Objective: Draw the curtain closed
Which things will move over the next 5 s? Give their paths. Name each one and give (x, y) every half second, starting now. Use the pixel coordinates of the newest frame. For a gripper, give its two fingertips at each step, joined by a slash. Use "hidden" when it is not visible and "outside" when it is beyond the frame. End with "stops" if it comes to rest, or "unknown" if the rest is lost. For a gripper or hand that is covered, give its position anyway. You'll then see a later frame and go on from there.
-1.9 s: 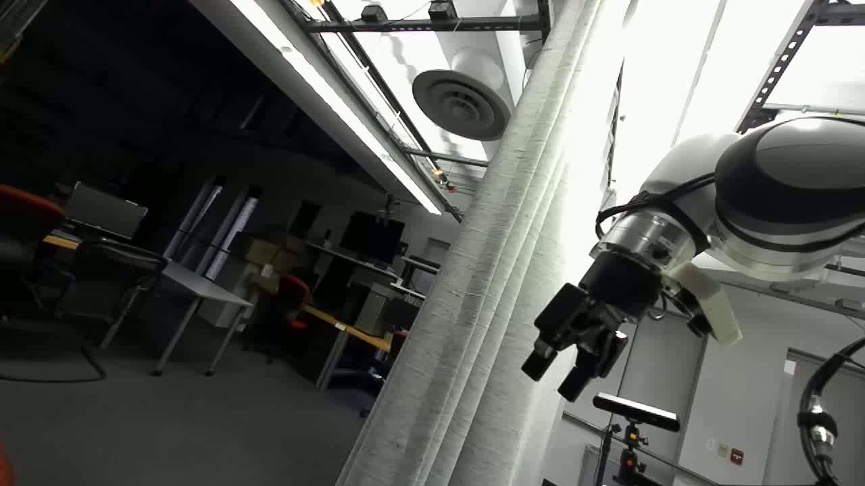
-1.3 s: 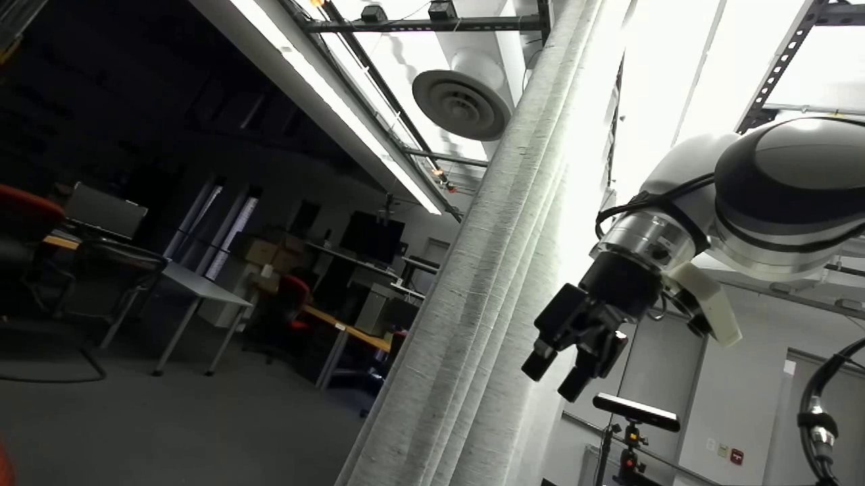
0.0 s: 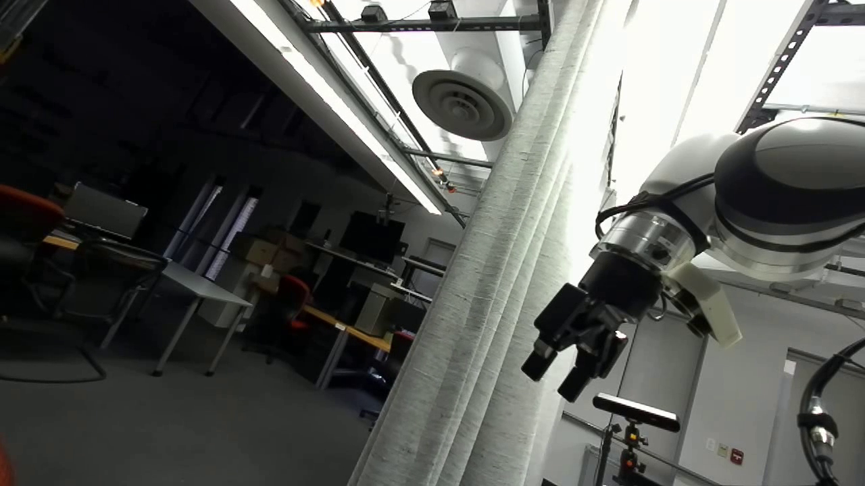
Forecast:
gripper: (564, 397)/(531, 378) (564, 397)/(531, 378) (564, 398)/(530, 379) (541, 400)/(505, 383) (540, 401)/(504, 384) (539, 403)/(503, 387) (536, 413)/(498, 397) (516, 379)/(483, 366) (499, 339)/(469, 326) (500, 297)/(471, 285) (503, 255)/(477, 239)

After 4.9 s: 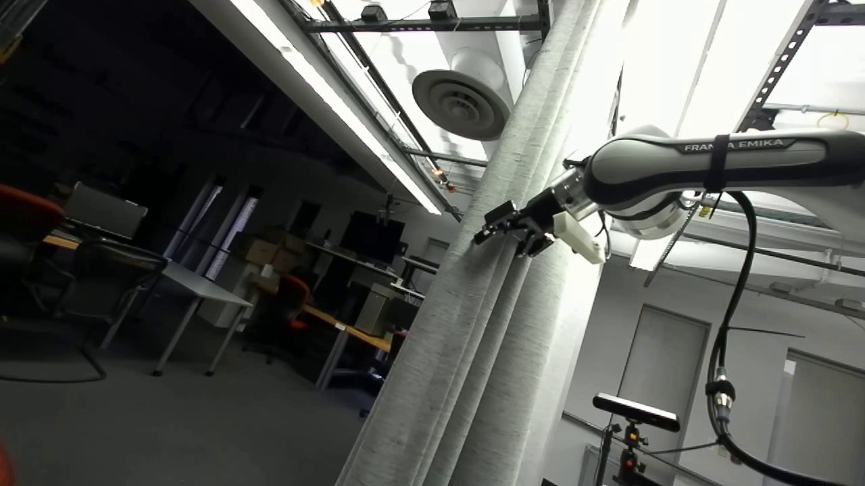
light grey curtain: (497, 274) (494, 274) (490, 274) (487, 274) (484, 274) (439, 268) (373, 256) (303, 240) (289, 234) (284, 232) (281, 231)
gripper: (503, 260)/(477, 244) (501, 235)/(477, 214) (488, 224)/(474, 211) (476, 217)/(475, 216) (463, 209)/(462, 208) (419, 148)/(418, 147) (367, 9)/(366, 5) outside outside outside outside

